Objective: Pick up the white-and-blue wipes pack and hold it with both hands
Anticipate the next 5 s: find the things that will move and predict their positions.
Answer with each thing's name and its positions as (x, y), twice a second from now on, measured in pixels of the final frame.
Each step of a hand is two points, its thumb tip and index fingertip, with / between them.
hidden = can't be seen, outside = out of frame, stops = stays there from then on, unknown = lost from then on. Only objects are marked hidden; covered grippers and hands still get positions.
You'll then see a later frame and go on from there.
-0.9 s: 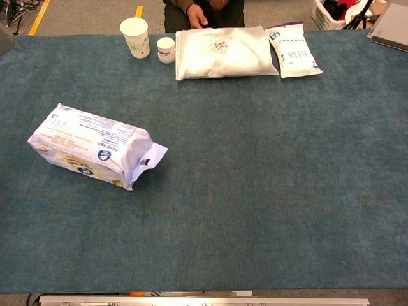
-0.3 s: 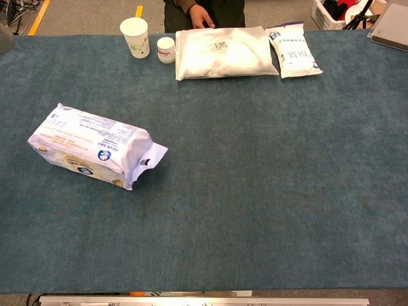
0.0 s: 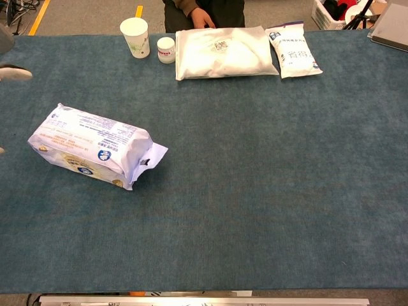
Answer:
white-and-blue wipes pack: (96, 147) (96, 147) (96, 147) (100, 145) (112, 118) (131, 106) (147, 102) (153, 103) (154, 104) (156, 104) (159, 103)
left robot hand: (4, 151)/(31, 76) (27, 156)/(66, 97) (47, 160)/(85, 105) (66, 155)/(86, 114) (75, 136)/(90, 88) (95, 128)/(104, 75) (110, 126)/(117, 70) (115, 127)/(124, 69) (112, 131)/(129, 70) (96, 127)/(118, 61) (75, 119)/(95, 47)
right robot hand: outside outside outside outside outside (280, 115)/(255, 14) (224, 123)/(193, 27) (194, 127)/(163, 39) (188, 121)/(163, 53) (188, 117)/(168, 59) (193, 115)/(175, 57)
human hand on the left: (214, 27)/(205, 31) (213, 27)/(205, 32) (212, 27)/(205, 32) (202, 23)/(201, 29) stops

